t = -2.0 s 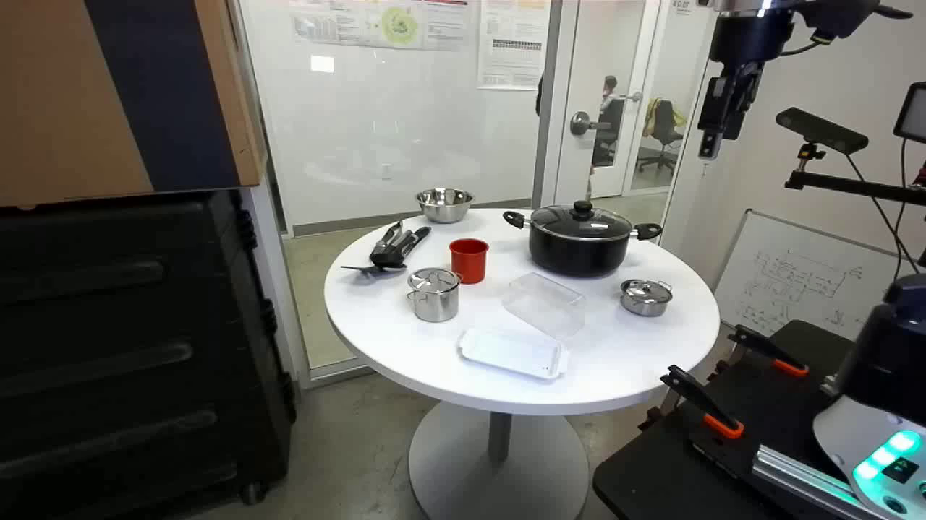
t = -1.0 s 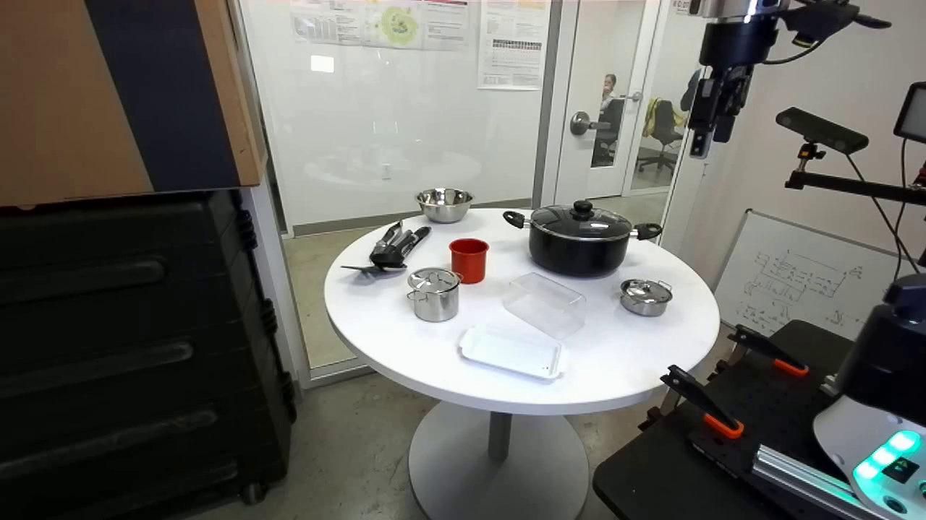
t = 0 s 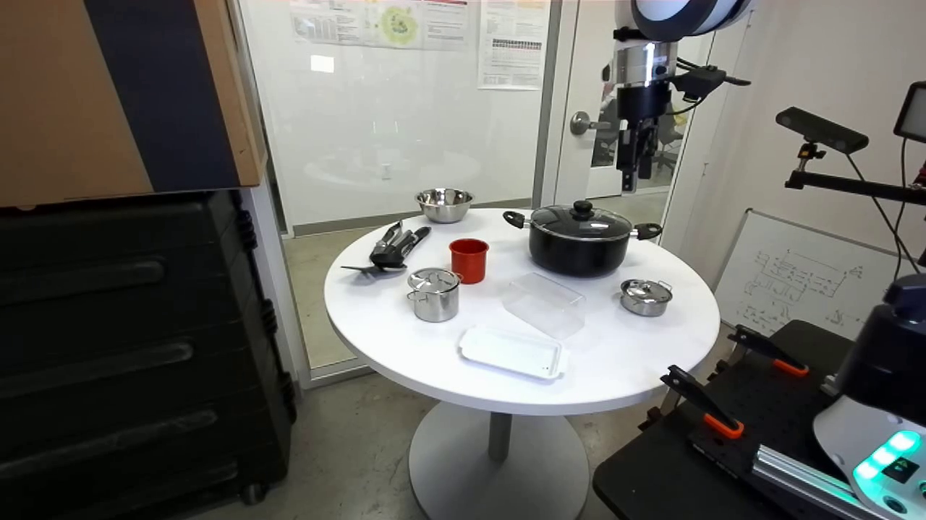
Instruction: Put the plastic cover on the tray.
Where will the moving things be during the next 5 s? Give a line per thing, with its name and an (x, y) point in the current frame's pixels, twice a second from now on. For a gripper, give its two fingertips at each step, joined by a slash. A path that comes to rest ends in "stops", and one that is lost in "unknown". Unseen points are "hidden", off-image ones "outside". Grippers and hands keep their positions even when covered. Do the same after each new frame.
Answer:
clear plastic cover: (544, 305) (544, 305) (544, 305) (544, 305) (544, 305) (545, 305) (547, 305) (548, 305) (547, 297) (545, 288) (546, 283)
gripper: (645, 179)/(630, 194) (636, 194)/(622, 210) (588, 239)/(574, 259) (571, 273)/(551, 293) (564, 274)/(541, 293) (560, 277)/(535, 296) (562, 281)/(535, 300) (564, 285)/(538, 304) (561, 289)/(537, 306) (551, 272)/(529, 290) (554, 262)/(544, 285)

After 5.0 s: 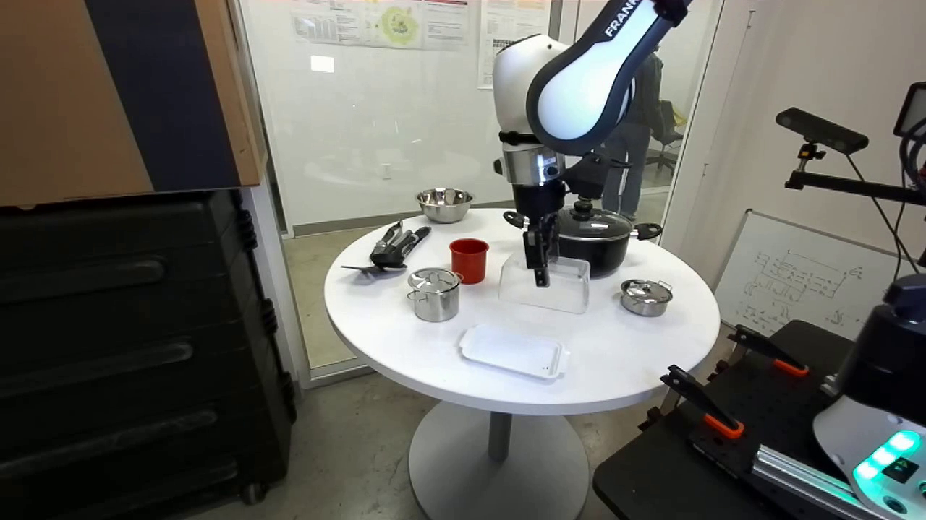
clear plastic cover: (546, 283) (547, 309) (544, 325) (536, 329) (533, 329) (529, 330) (524, 330) (518, 332) (515, 335) stops
gripper: (554, 262)/(544, 285) (552, 285)/(550, 312) (545, 301)/(547, 331) (541, 305)/(537, 335) (543, 305)/(535, 335) (541, 305)/(533, 336) (536, 307)/(527, 339) (531, 306)/(520, 337) (527, 312)/(515, 343) stops

